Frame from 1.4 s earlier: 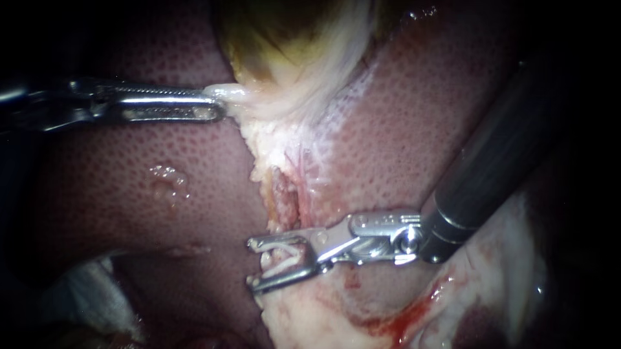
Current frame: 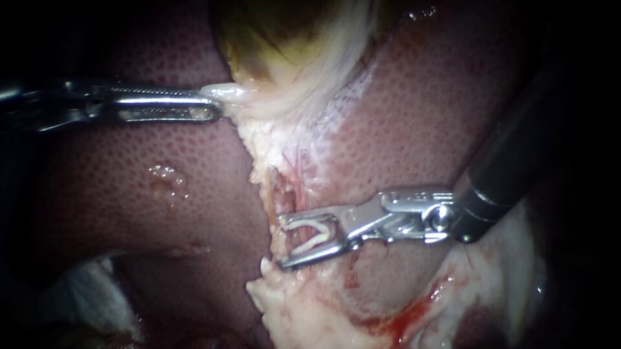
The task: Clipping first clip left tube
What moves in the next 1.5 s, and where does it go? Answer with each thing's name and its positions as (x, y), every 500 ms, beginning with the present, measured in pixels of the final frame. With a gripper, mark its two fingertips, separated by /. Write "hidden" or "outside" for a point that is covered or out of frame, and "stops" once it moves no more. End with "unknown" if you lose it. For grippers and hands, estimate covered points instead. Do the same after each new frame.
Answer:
white surgical clip: (307, 236) (273, 250) (270, 250) (265, 259)
right gripper: (280, 220)/(281, 266) (244, 235)/(246, 280) (240, 236)/(244, 281) (238, 259)/(237, 269)

